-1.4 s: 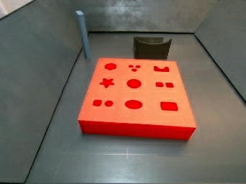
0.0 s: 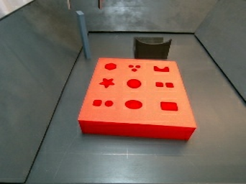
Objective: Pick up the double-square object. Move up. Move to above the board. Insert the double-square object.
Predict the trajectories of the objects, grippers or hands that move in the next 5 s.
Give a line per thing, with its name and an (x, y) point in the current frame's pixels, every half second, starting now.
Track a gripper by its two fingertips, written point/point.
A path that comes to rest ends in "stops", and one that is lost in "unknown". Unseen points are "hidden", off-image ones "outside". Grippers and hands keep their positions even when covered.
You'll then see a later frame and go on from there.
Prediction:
blue double-square peg: (84, 35) (84, 35) (86, 35) (87, 35) (87, 34) (87, 26) (86, 14) (85, 7) (85, 1) (89, 3) (94, 5)
gripper: (100, 9)/(73, 9) (98, 21)/(73, 22) (93, 25)/(78, 26) (92, 25)/(81, 26) (93, 25)/(82, 26) (92, 15)/(80, 16) outside outside outside outside outside

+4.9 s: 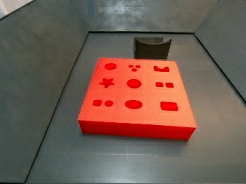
blue double-square peg: (91, 5) (105, 6) (119, 8) (133, 10) (146, 29) (155, 46) (162, 54) (163, 54) (171, 52) (176, 51) (173, 52)
gripper: outside outside outside outside (163, 5)/(144, 2) (170, 37)/(155, 32) (175, 46)/(164, 39) (174, 48)/(169, 40) (180, 48)/(175, 41) (191, 45)/(186, 37) (190, 46)/(186, 37)

